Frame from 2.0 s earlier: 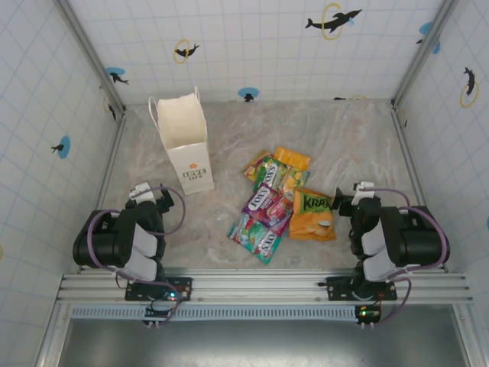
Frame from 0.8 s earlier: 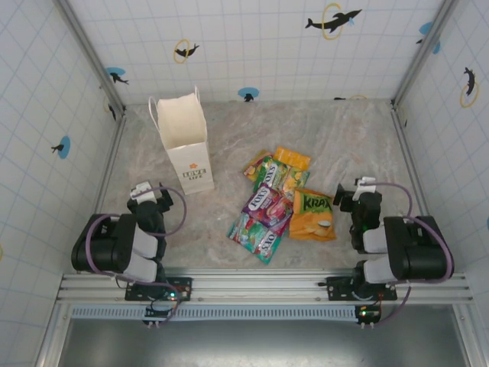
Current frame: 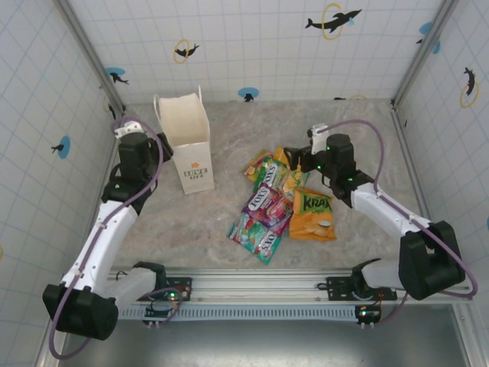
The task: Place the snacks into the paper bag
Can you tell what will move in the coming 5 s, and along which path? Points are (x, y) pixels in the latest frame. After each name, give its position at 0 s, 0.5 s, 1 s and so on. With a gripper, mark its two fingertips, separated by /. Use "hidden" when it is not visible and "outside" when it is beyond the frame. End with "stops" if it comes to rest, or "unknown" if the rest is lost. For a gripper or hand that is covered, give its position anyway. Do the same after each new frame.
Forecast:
white paper bag: (188, 144) (186, 144) (186, 144) (186, 144) (191, 145) (197, 148) (203, 161) stops
orange Krax snack bag: (313, 215) (313, 215) (313, 215) (313, 215) (313, 215) (313, 215) (313, 215) (313, 215) (313, 215) (314, 200) (267, 135)
robot's left gripper: (145, 143)/(163, 135) (147, 126)/(166, 118) (147, 127)/(164, 120) (161, 133)/(170, 129) (167, 135)/(167, 135) (177, 139)/(177, 138) (186, 153)/(186, 152) stops
robot's right gripper: (285, 149)/(309, 142) (259, 165)/(280, 154) (258, 163)/(279, 151) (258, 163)/(279, 152) (257, 164)/(278, 152) (264, 168)/(285, 157) (293, 175)/(317, 173) (319, 212)/(337, 215) (322, 214)/(325, 215) (325, 196)/(325, 196) (283, 135)/(283, 135)

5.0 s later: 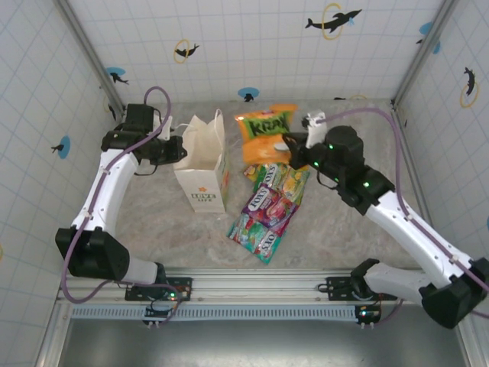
orange Krax snack bag: (267, 135) (242, 122) (218, 108) (194, 95) (196, 112) (199, 134) (202, 167) stops
robot's left gripper: (186, 154)/(186, 154) (183, 152)/(191, 150) (177, 142)/(184, 139) (176, 141)/(177, 140) (176, 141)/(177, 140) (176, 141)/(177, 140) (175, 141)/(177, 140) (174, 146)/(179, 144) (177, 152)/(182, 150) stops
robot's right gripper: (284, 136)/(284, 136) (238, 103)/(238, 103) (219, 102)/(219, 102) (213, 92)/(213, 92) (210, 109)/(210, 109) (209, 123)/(210, 117) (212, 126)/(216, 109) (238, 140)/(249, 124) (287, 179)/(300, 178) (287, 216)/(297, 224) (283, 208)/(289, 215)

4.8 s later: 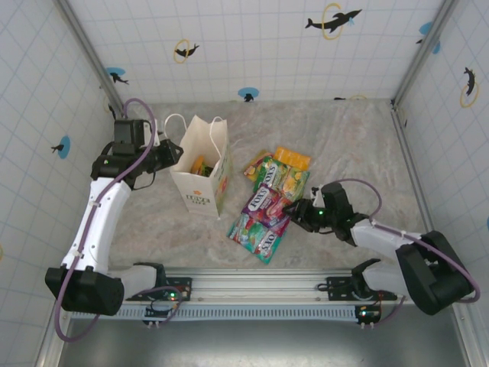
purple Fox's candy bag: (270, 209) (270, 209) (271, 201) (266, 159) (243, 122) (216, 107) (212, 122) (205, 158) (204, 166) stops
robot's right gripper: (283, 210)/(291, 218) (283, 211)/(288, 215) (287, 200)/(287, 200) (281, 163)/(281, 163) (254, 123)/(255, 123) (213, 123)/(213, 123) (214, 131)/(215, 131) (209, 137)/(218, 136) (210, 142)/(221, 141) (211, 163)/(222, 162) (218, 157)/(227, 157)

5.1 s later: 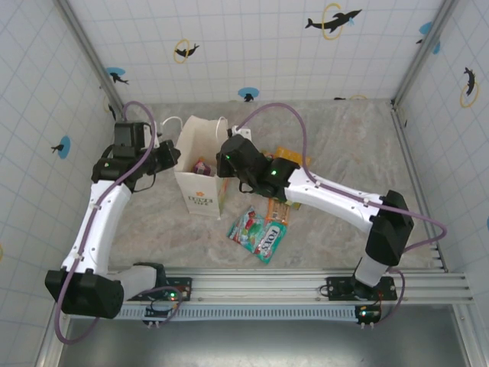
green Fox's candy bag: (280, 182) (280, 182) (280, 182) (280, 182) (280, 182) (280, 182) (280, 182) (286, 177) (295, 167) (267, 142) (229, 114)
robot's right gripper: (219, 156)/(227, 156) (215, 145)/(224, 144) (229, 149)/(240, 148) (291, 173)/(301, 175) (302, 188)/(313, 191) (296, 191)/(305, 194) (293, 186)/(298, 188) (298, 181)/(299, 181) (307, 173)/(308, 173) (294, 149)/(295, 149) (243, 113)/(245, 113)

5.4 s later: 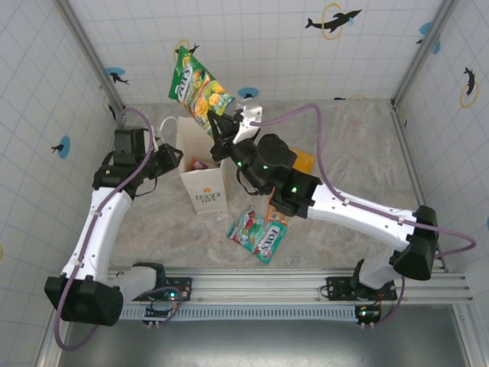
green Fox's candy bag: (199, 91) (199, 108) hidden (211, 158) stops
teal Fox's candy bag: (257, 235) (257, 235) (257, 235) (257, 235) (257, 235) (257, 235) (257, 235) (255, 233) (256, 230) (263, 217) (267, 188)
robot's right gripper: (212, 112)/(214, 111) (206, 125)/(209, 124) (202, 132)/(211, 129) (204, 136)/(216, 131) (255, 180)/(267, 178) (270, 221)/(283, 224) (269, 236)/(283, 242) (265, 233)/(275, 238) (272, 230)/(272, 230) (275, 218)/(275, 219) (275, 193)/(275, 193)

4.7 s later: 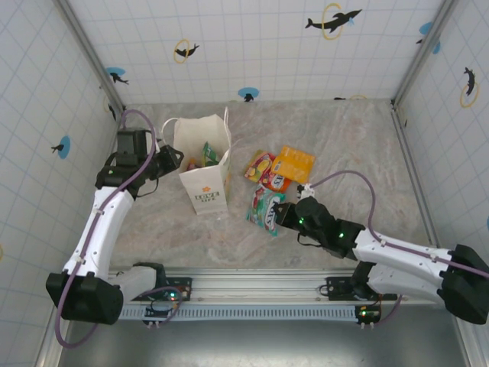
teal Fox's candy bag: (266, 209) (267, 174) (250, 121) (230, 102) (215, 114) (215, 136) (221, 147) stops
robot's right gripper: (274, 207)/(275, 207) (276, 182)/(277, 182) (261, 134)/(261, 134) (230, 100)/(231, 100) (219, 119)/(219, 119) (211, 131)/(215, 130) (206, 133)/(217, 131) (270, 161)/(281, 162) (305, 172)/(314, 178) (303, 165)/(311, 172) (303, 161)/(309, 167)

